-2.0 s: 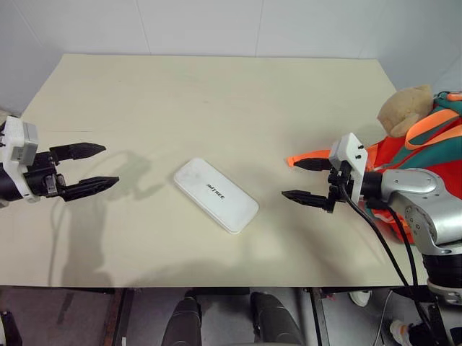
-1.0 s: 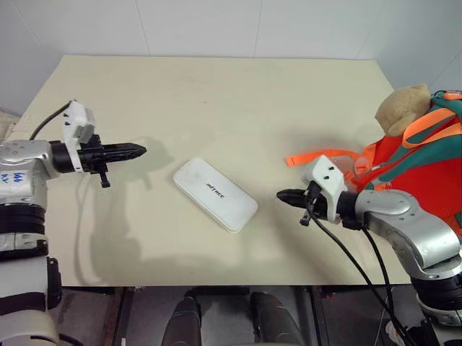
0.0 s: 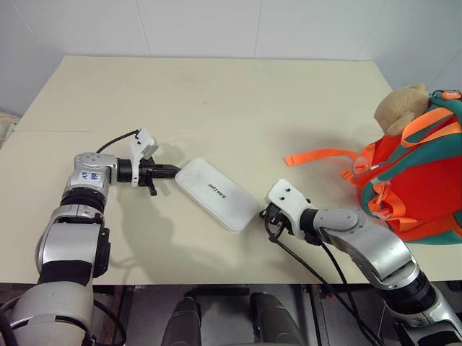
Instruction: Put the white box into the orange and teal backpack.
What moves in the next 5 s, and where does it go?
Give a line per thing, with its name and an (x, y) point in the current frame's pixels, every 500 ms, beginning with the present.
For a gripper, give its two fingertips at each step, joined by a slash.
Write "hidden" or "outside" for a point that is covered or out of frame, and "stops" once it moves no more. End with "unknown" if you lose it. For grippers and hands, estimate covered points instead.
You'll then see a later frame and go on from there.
white box: (217, 195) (217, 196) (216, 200) (217, 204) (217, 205) (217, 205) (217, 205) (217, 205) (217, 205) (221, 203) (225, 201)
left gripper: (180, 169)/(181, 172) (178, 172)/(179, 175) (174, 186)/(175, 189) (171, 202)/(172, 205) (165, 208)/(166, 210) (150, 182)/(158, 198) (147, 184)/(156, 199) (151, 202)/(158, 200) (163, 204)/(171, 200) (172, 201)/(179, 197) (179, 198)/(186, 193)
right gripper: (260, 212)/(259, 214) (258, 208)/(258, 210) (260, 204)/(259, 206) (263, 198)/(262, 201) (276, 197)/(275, 200) (294, 177)/(284, 195) (283, 175)/(272, 205) (280, 177)/(269, 206) (274, 177)/(264, 206) (276, 176)/(266, 205) (278, 174)/(269, 204)

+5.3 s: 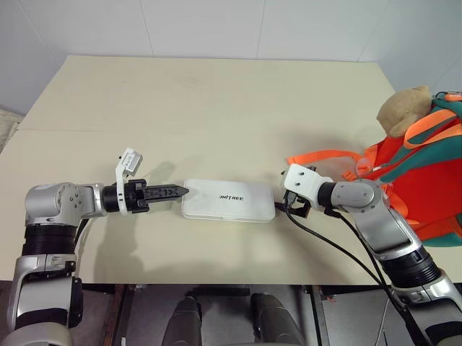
white box: (228, 200) (224, 205) (221, 207) (219, 202) (219, 185) (219, 168) (236, 160) (246, 158) (240, 157) (222, 153) (191, 144)
orange and teal backpack: (429, 174) (429, 174) (429, 174) (429, 175) (432, 177) (435, 178) (435, 179) (435, 179) (437, 178) (422, 168) (363, 150)
beige plush zipper charm: (402, 110) (402, 110) (402, 110) (403, 110) (407, 112) (411, 114) (412, 115) (412, 115) (415, 111) (394, 104) (312, 101)
left gripper: (183, 196)/(190, 190) (184, 207)/(190, 203) (189, 209)/(193, 206) (195, 203)/(200, 198) (193, 188)/(197, 183) (190, 174)/(195, 168) (205, 166)/(211, 160) (214, 164)/(220, 157) (209, 164)/(215, 157) (193, 161)/(199, 154) (166, 151)/(170, 144)
right gripper: (280, 174)/(271, 203) (277, 173)/(267, 203) (273, 174)/(264, 203) (277, 173)/(267, 201) (303, 164)/(282, 187) (328, 155)/(297, 174) (395, 177)/(351, 186) (430, 176)/(381, 176) (415, 153)/(388, 151) (377, 129)/(367, 128) (300, 121)/(294, 122)

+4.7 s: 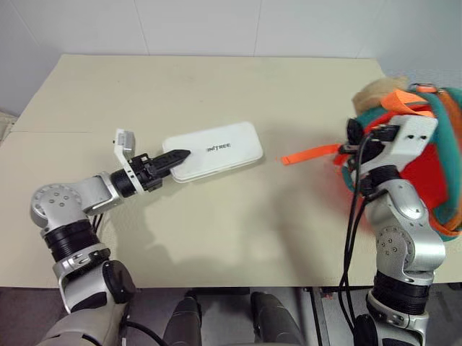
white box: (213, 151) (176, 140) (161, 136) (151, 135) (156, 137) (175, 140) (243, 151) hidden hidden hidden hidden
orange and teal backpack: (411, 161) (330, 143) (306, 166) (296, 173) (295, 172) (297, 171) (295, 167) (294, 164) (285, 161) stops
beige plush zipper charm: (380, 100) (266, 101) (248, 160) (248, 185) (252, 188) (256, 191) (250, 181) (246, 172) (238, 172) stops
left gripper: (186, 159)/(191, 152) (152, 146)/(157, 139) (136, 141)/(140, 135) (123, 138)/(127, 137) (120, 138)/(124, 145) (135, 133)/(140, 151) (209, 128)/(208, 150) (271, 150)/(267, 170) (240, 125)/(227, 167) (199, 105)/(205, 152) (228, 133)/(239, 179)
right gripper: (358, 120)/(350, 119) (262, 121)/(256, 125) (268, 191)/(263, 198) (276, 214)/(273, 223) (276, 210)/(273, 217) (278, 207)/(274, 214) (272, 203)/(269, 210) (268, 197)/(264, 204) (263, 196)/(260, 203) (261, 193)/(257, 200) (260, 191)/(256, 197)

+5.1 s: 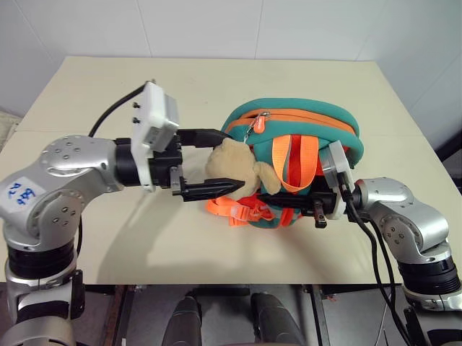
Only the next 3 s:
beige plush zipper charm: (238, 170) (229, 159) (204, 143) (187, 150) (183, 174) (184, 178) (187, 179)
left gripper: (234, 139)/(245, 184) (223, 141)/(229, 163) (198, 126)/(202, 143) (183, 133)/(187, 150) (180, 157)/(184, 173) (180, 161)/(186, 177) (169, 141)/(177, 170)
right gripper: (260, 190)/(256, 197) (260, 189)/(256, 195) (261, 185)/(258, 191) (263, 182)/(260, 188) (264, 181)/(261, 187) (265, 180)/(262, 187) (273, 178)/(267, 202)

